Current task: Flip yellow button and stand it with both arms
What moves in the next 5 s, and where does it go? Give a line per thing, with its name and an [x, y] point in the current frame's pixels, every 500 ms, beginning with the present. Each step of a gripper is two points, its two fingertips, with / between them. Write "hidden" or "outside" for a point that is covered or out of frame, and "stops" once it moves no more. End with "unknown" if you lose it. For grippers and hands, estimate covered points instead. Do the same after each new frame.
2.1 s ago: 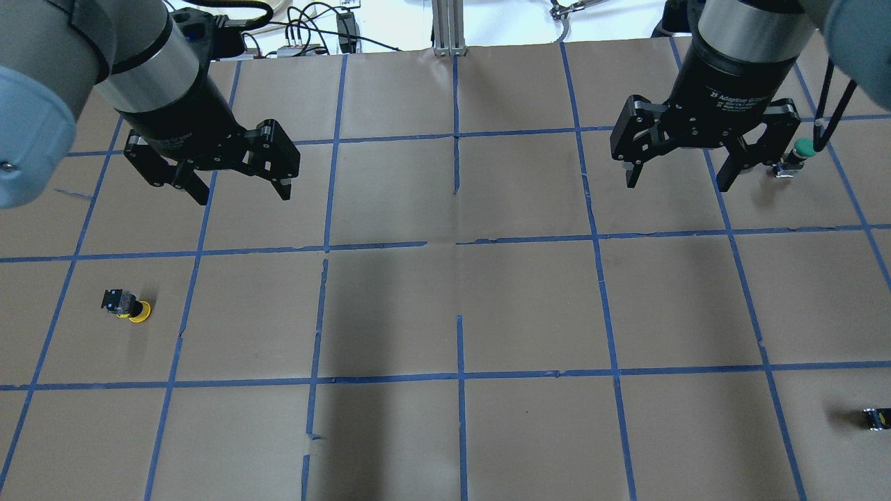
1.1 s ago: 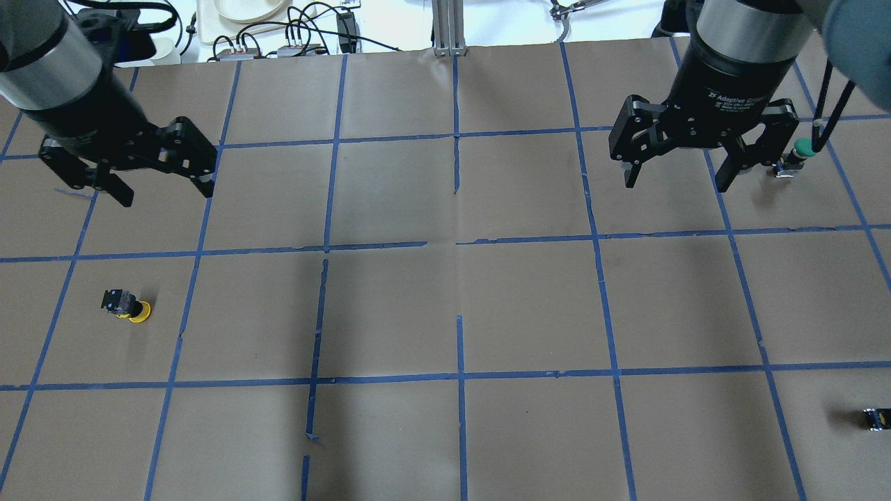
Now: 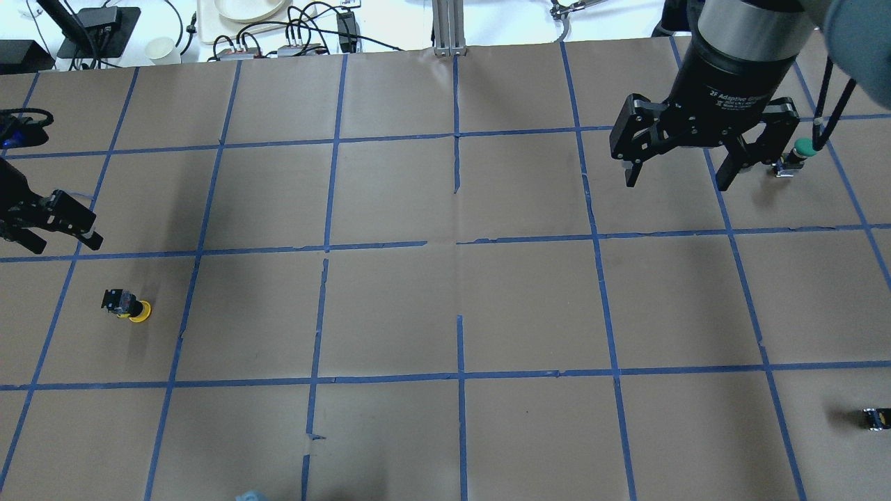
yellow push button: [127, 305] [127, 305] [127, 305] [127, 305] [125, 297] [160, 274] [242, 238] [310, 213] [357, 190] [405, 168] [451, 150]
robot's left gripper: [45, 250]/[98, 246] [82, 288]/[130, 290] [97, 298]/[142, 299] [107, 300]/[136, 301] [109, 293]/[126, 293] [136, 269]/[150, 269] [233, 225]/[243, 222] [299, 214]/[303, 204] [335, 194]/[337, 183] [406, 172]/[406, 160] [463, 148]/[460, 136]
robot's right gripper: [633, 182]/[716, 186] [634, 181]/[717, 186] [634, 180]/[717, 185] [633, 176]/[717, 180] [632, 172]/[716, 177] [635, 169]/[717, 176] [648, 166]/[730, 175] [638, 158]/[714, 181] [593, 129]/[645, 185] [568, 115]/[606, 177] [538, 92]/[563, 155]

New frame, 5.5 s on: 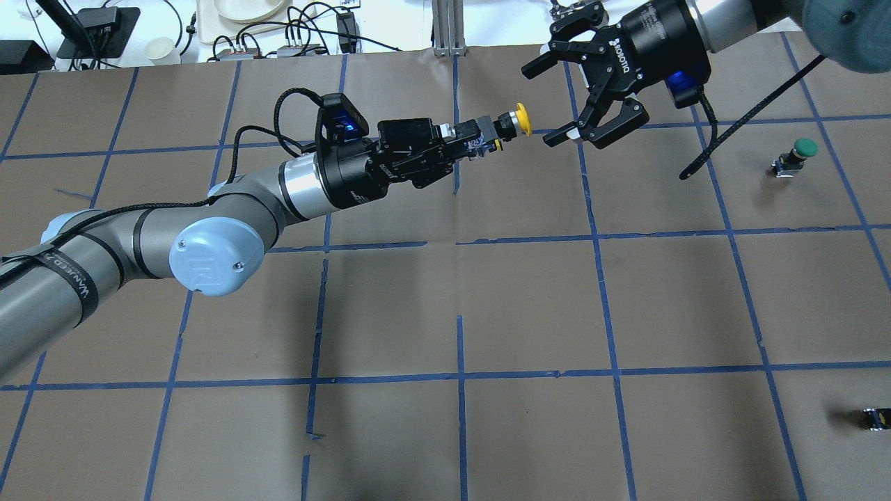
yellow push button: [498, 131] [505, 128] [508, 125] [510, 117] [511, 112] [511, 110] [511, 110] [510, 110] [524, 116] [573, 138] [621, 160]
robot's left gripper: [484, 141]/[479, 129] [492, 142]/[487, 130] [496, 143]/[491, 130] [497, 138]/[492, 123] [498, 128]/[492, 111] [498, 128]/[493, 110] [498, 127]/[493, 110] [498, 127]/[493, 110] [498, 128]/[492, 110] [492, 146]/[475, 94] [476, 161]/[488, 109]
robot's right gripper: [525, 78]/[545, 140] [519, 72]/[536, 134] [514, 71]/[529, 129] [525, 84]/[542, 142] [527, 82]/[545, 141] [525, 74]/[543, 134] [521, 72]/[536, 129] [517, 87]/[525, 119] [517, 89]/[524, 118] [524, 88]/[531, 116] [606, 127]/[622, 153]

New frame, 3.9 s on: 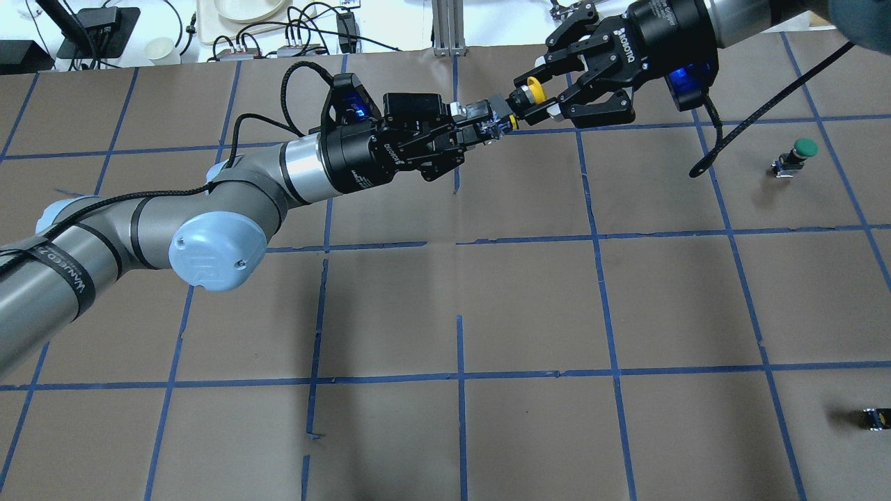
yellow push button: [510, 110] [558, 132] [607, 154] [678, 170] [769, 182] [834, 202] [844, 215] [835, 234] [827, 252] [831, 261] [830, 263]
robot's left gripper: [498, 127]/[492, 110] [494, 142]/[480, 98] [486, 158]/[486, 104] [438, 139]/[472, 93] [350, 133]/[407, 102] [252, 147]/[321, 134] [215, 157]/[288, 153] [207, 159]/[282, 157] [209, 160]/[283, 158] [222, 165]/[293, 158] [219, 165]/[290, 155]
robot's right gripper: [517, 89]/[524, 118] [518, 89]/[526, 117] [578, 107]/[589, 135] [668, 151]/[694, 168] [760, 157]/[787, 164] [824, 189]/[850, 189] [837, 203]/[862, 202] [827, 220]/[851, 220] [818, 239]/[841, 240] [825, 247]/[848, 249] [821, 252]/[843, 254]

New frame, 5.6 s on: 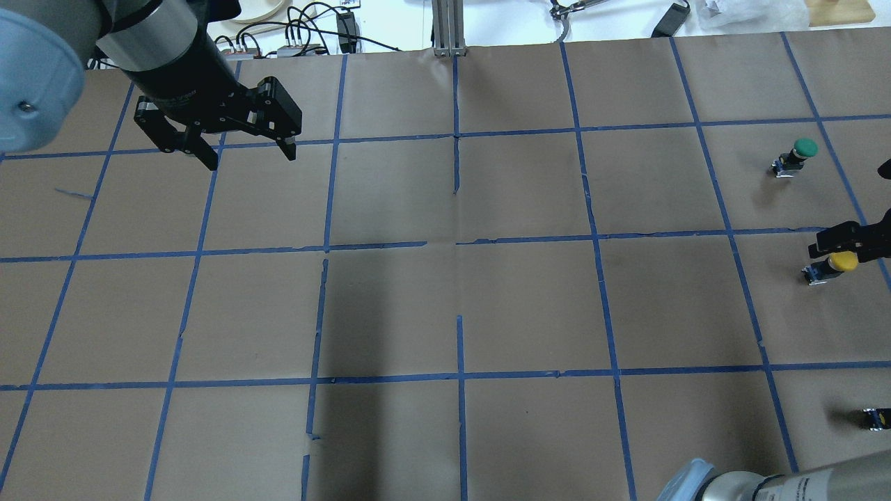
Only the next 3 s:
robot's right gripper: [819, 253]/[856, 257] [842, 242]/outside [840, 206]/outside [759, 159]/[828, 170] [640, 182]/[719, 188] [629, 192]/[710, 197] [649, 187]/[730, 196]

